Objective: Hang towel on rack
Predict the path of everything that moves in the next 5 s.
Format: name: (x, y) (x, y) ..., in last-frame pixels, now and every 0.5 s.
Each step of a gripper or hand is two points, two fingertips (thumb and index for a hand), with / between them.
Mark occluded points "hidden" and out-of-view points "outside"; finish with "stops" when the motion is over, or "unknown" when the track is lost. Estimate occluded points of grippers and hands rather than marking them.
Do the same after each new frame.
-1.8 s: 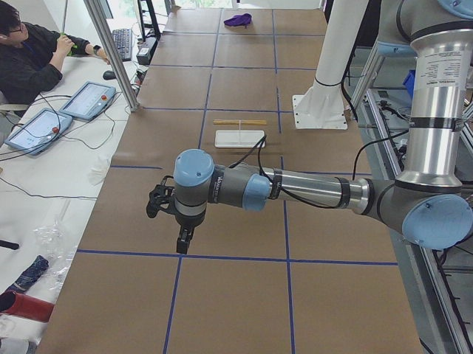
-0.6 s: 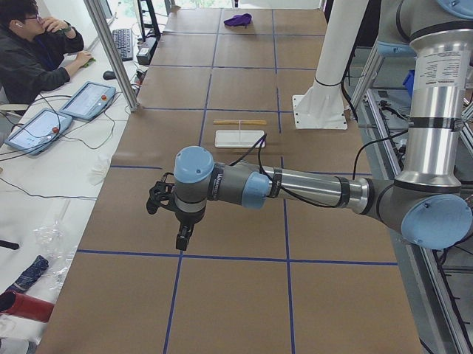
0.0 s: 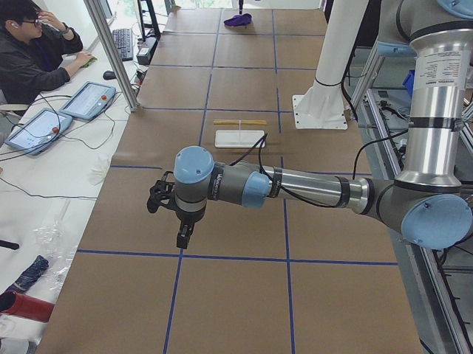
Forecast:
purple towel: (238, 20) (238, 20) (238, 20) (236, 17) (232, 14) (229, 11) (224, 17) (217, 27) (210, 38) (213, 47) (221, 52)
hand on the left: (40, 20)/(36, 14) (43, 15)/(40, 9) (47, 11)/(44, 4) (46, 15)/(43, 9) (43, 23)/(39, 16) (41, 30)/(36, 23) stops
robot's left gripper: (184, 244)/(193, 218) (184, 244)/(193, 218) (184, 244)/(193, 218) (184, 243)/(192, 217) (183, 242)/(192, 216) (181, 239)/(190, 214) (178, 235)/(188, 210) (177, 216)/(185, 193) (174, 189)/(181, 166) (177, 152)/(177, 128) (190, 121)/(185, 100)
robot's right gripper: (241, 17)/(241, 12) (246, 21)/(246, 15) (248, 21)/(248, 15) (247, 21)/(247, 18) (245, 20)/(244, 20) (233, 10)/(232, 10) (214, 1)/(214, 1) (201, 13)/(201, 13) (205, 33)/(205, 33) (213, 39)/(213, 39) (221, 46)/(221, 46)

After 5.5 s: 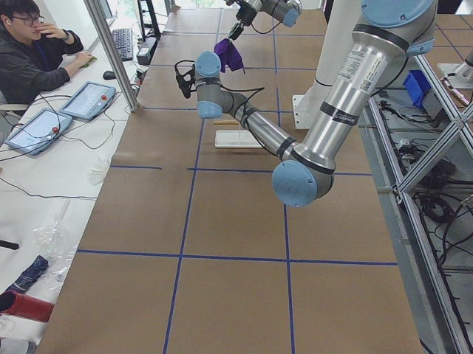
purple towel: (228, 55) (229, 56) (230, 56) (231, 57) (231, 57) (232, 57) (233, 57) (230, 69) (225, 83) (223, 94) (225, 98)
robot's left gripper: (207, 98)/(198, 78) (217, 80)/(207, 62) (219, 73)/(210, 55) (218, 69)/(209, 51) (217, 67)/(210, 53) (215, 61)/(213, 58) (214, 60)/(214, 60) (214, 60)/(214, 60) (214, 59)/(213, 58) (220, 58)/(220, 58) (224, 63)/(224, 62)
robot's right gripper: (226, 49)/(226, 49) (227, 50)/(227, 50) (227, 50)/(227, 50) (228, 50)/(228, 50) (229, 50)/(228, 50) (229, 49)/(229, 49) (231, 48)/(230, 48) (234, 46)/(230, 47) (235, 44)/(230, 44) (234, 39)/(231, 37) (227, 32)/(226, 26)

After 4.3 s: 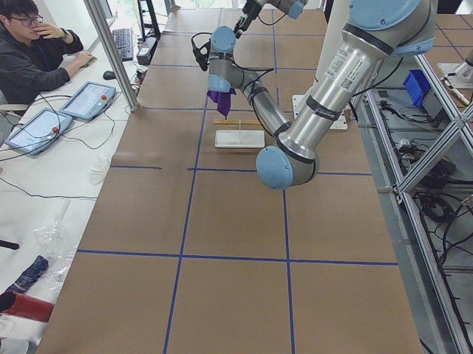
purple towel: (222, 93) (224, 97) (226, 101) (228, 107) (228, 114) (228, 121) (228, 127) (229, 131) stops
robot's left gripper: (218, 58)/(218, 57) (224, 60)/(224, 59) (224, 69)/(224, 69) (221, 90)/(221, 89) (223, 105)/(223, 105) (223, 120)/(223, 119) (223, 132)/(223, 131) (223, 141)/(224, 137) (221, 151)/(226, 134) (212, 161)/(220, 145) (193, 182)/(204, 167)
robot's right gripper: (236, 40)/(232, 40) (229, 34)/(228, 29) (224, 28)/(224, 21) (226, 23)/(223, 14) (227, 18)/(224, 8) (225, 10)/(222, 1) (226, 8)/(223, 0) (228, 7)/outside (233, 6)/outside (234, 6)/outside (236, 4)/outside

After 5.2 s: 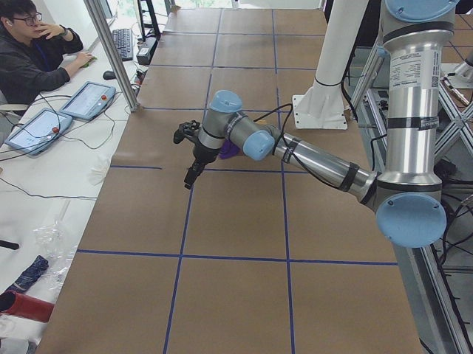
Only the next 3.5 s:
hand on the left: (41, 34)/(35, 29) (42, 31)/(36, 25) (42, 30)/(36, 24) (42, 29)/(35, 23) (41, 29)/(35, 22) stops
robot's left gripper: (188, 188)/(199, 173) (181, 223)/(195, 203) (189, 252)/(197, 227) (198, 253)/(201, 227) stops

